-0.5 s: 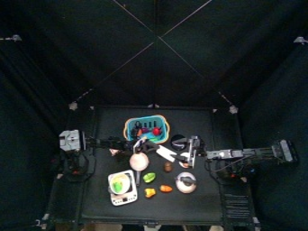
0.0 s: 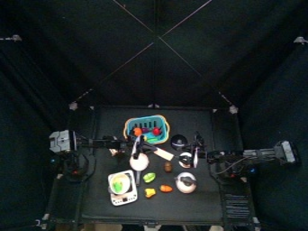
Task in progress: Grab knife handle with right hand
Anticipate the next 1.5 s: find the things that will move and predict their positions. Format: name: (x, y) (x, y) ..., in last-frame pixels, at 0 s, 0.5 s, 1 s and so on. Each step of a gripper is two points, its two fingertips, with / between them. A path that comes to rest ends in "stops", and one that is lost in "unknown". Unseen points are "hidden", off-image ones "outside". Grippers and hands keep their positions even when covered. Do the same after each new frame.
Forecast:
right gripper: (174, 157)/(173, 144) (169, 155)/(172, 145) (175, 163)/(170, 155) (176, 160)/(170, 155)

